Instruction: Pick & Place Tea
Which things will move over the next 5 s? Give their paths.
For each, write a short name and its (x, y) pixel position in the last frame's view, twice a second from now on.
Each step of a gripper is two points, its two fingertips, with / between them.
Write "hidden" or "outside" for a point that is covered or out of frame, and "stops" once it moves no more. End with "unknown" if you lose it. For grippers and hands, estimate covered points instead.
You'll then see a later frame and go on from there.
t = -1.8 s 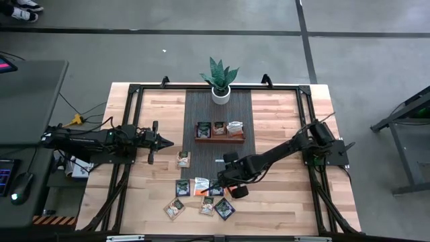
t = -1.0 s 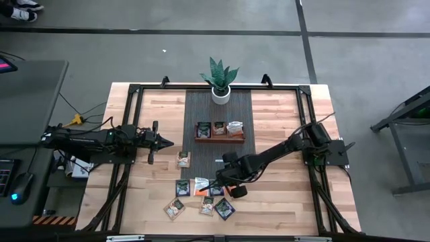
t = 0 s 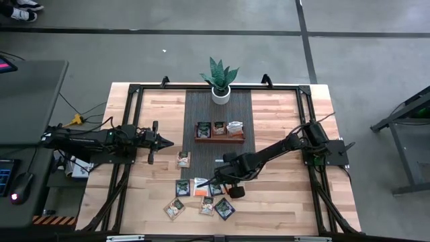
white and orange tea packet: (228, 185) (233, 186) (238, 179) hidden hidden hidden hidden (232, 130) stops
robot's right gripper: (228, 179)/(228, 179) (229, 180)/(229, 180) (234, 170)/(234, 170) (238, 151)/(238, 151) (236, 133)/(236, 133) (236, 132)/(236, 132) (235, 129)/(235, 129) (233, 129)/(233, 129) (235, 126)/(235, 126) stops

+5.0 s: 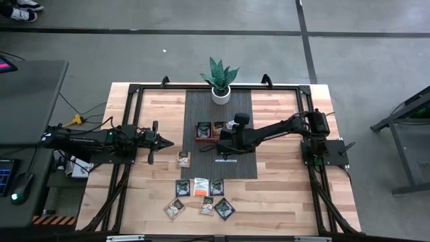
robot's right gripper: (235, 126)/(235, 126) (236, 128)/(236, 125) (236, 126)/(237, 121) (237, 129)/(238, 123) (237, 135)/(238, 127) (226, 154)/(226, 145) (213, 176)/(211, 167) (204, 183)/(202, 175) stops

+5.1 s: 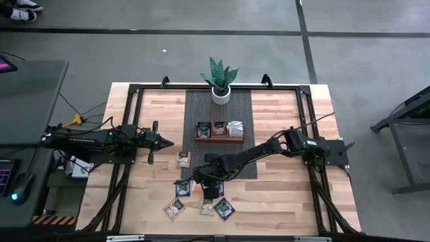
white and orange tea packet: (200, 186) (203, 191) (214, 171) (225, 151) (236, 132) stops
robot's right gripper: (204, 182)/(204, 177) (204, 183)/(204, 182) (213, 158)/(213, 158) (238, 137)/(238, 137) (239, 130)/(239, 130) (239, 132)/(239, 132) (238, 133)/(239, 128) (230, 149)/(230, 142) (226, 178)/(224, 171) (221, 183)/(219, 176) (222, 183)/(220, 177)

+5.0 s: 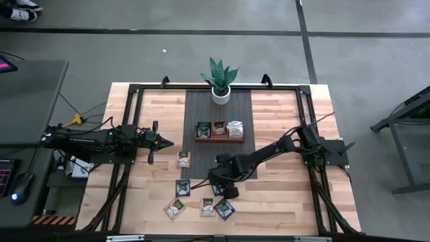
dark blue tea packet: (219, 187) (218, 186) (218, 186) (216, 188) hidden (205, 141) (204, 133) stops
robot's right gripper: (222, 183)/(220, 177) (222, 181)/(221, 176) (221, 180)/(221, 180) (213, 180)/(213, 180) (207, 151)/(207, 151) (209, 136)/(209, 136) (207, 129)/(207, 129) (208, 125)/(208, 125) (206, 126)/(206, 126) (204, 132)/(206, 128) (201, 135)/(203, 130)

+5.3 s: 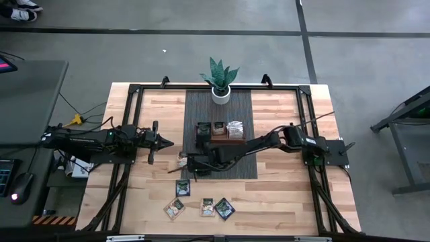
robot's right gripper: (196, 150)/(196, 144) (191, 180)/(190, 173) (183, 184)/(181, 177) (185, 182)/(184, 175) (185, 184)/(185, 177) (186, 185)/(186, 178) (189, 182)/(188, 180) (187, 182)/(187, 182) (183, 177)/(183, 177) (189, 163)/(189, 163) (196, 145)/(196, 145)

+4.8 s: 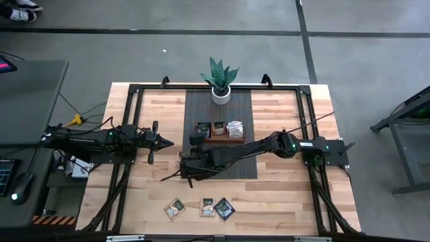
robot's right gripper: (192, 152)/(192, 152) (199, 135)/(199, 135) (201, 130)/(201, 130) (202, 130)/(202, 130) (202, 131)/(202, 131) (198, 130)/(198, 130) (205, 136)/(205, 136) (211, 137)/(211, 137) (212, 136)/(212, 136) (212, 133)/(212, 133) (218, 168)/(218, 168)

